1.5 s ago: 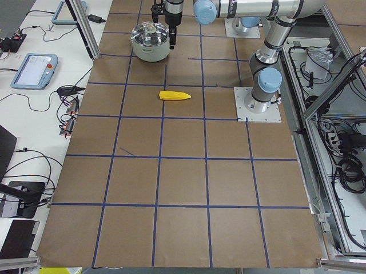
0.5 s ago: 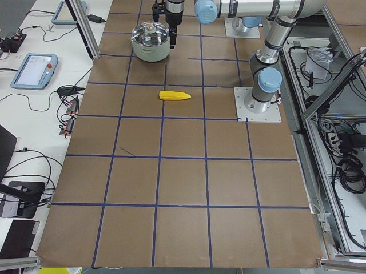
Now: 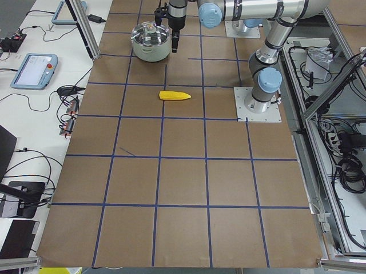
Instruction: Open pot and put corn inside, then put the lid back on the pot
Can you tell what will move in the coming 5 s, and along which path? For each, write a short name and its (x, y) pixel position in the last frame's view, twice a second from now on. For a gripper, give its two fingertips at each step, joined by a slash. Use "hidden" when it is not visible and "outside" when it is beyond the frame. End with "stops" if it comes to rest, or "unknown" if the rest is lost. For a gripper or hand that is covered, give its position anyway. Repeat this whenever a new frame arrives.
yellow corn cob: (174, 96) (174, 96) (174, 96) (174, 96) (174, 96) (174, 96) (174, 96) (174, 96) (174, 96) (174, 95) (175, 87)
robot's left gripper: (174, 53)/(175, 41) (178, 68)/(179, 56) (174, 82)/(176, 70) (170, 90)/(171, 79) (167, 93)/(169, 82) (167, 95)/(169, 83) (168, 97)/(170, 85) (170, 98)/(172, 87) (170, 99)/(171, 88) (171, 98)/(172, 89) (170, 91)/(170, 88)
robot's right gripper: outside (160, 13)/(158, 4) (152, 26)/(150, 17) (151, 28)/(149, 21) (149, 31)/(148, 23) stops

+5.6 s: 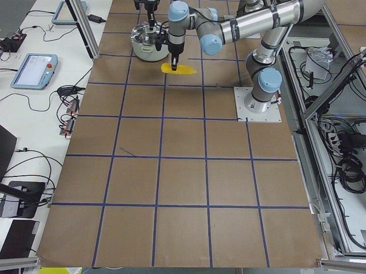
yellow corn cob: (178, 70) (182, 56) (182, 47) (181, 41) (179, 36) (173, 31) (165, 29) (158, 28) (152, 28) (152, 39) (152, 42)
glass pot lid: (150, 33) (149, 25) hidden hidden hidden hidden hidden hidden hidden hidden (167, 2)
robot's left gripper: (175, 65)/(175, 62) (178, 54)/(178, 51) (179, 50)/(180, 48) (179, 46)/(180, 44) (179, 38)/(179, 36) (164, 29)/(164, 27) (153, 27)/(153, 25) (150, 27)/(150, 25) (148, 30)/(148, 26) (148, 31)/(146, 21) (142, 33)/(144, 23)
robot's right gripper: (151, 31)/(150, 26) (151, 26)/(150, 21) (147, 5)/outside outside outside outside outside outside outside outside outside

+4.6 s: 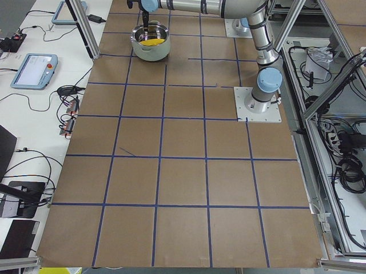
glass pot lid: hidden (167, 2) (162, 15) (157, 24) (154, 27) (152, 29) (151, 31) stops
robot's left gripper: (146, 32)/(146, 22) (142, 33)/(145, 23) (152, 31)/(156, 19) (168, 36)/(171, 25) (169, 40)/(171, 28) stops
robot's right gripper: outside outside (163, 12)/(163, 8) (158, 24)/(158, 19) (155, 26)/(155, 21) (152, 29)/(153, 24) (153, 31)/(153, 26) (151, 30)/(152, 25) (151, 30)/(151, 25) (151, 31)/(151, 26) (149, 30)/(150, 21)

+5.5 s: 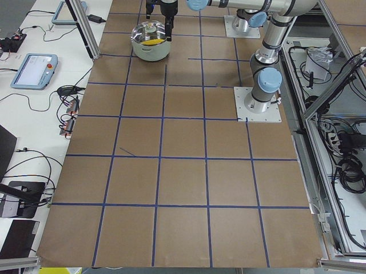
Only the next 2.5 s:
robot's right gripper: (148, 20)/(149, 11) (154, 4)/outside outside outside outside outside

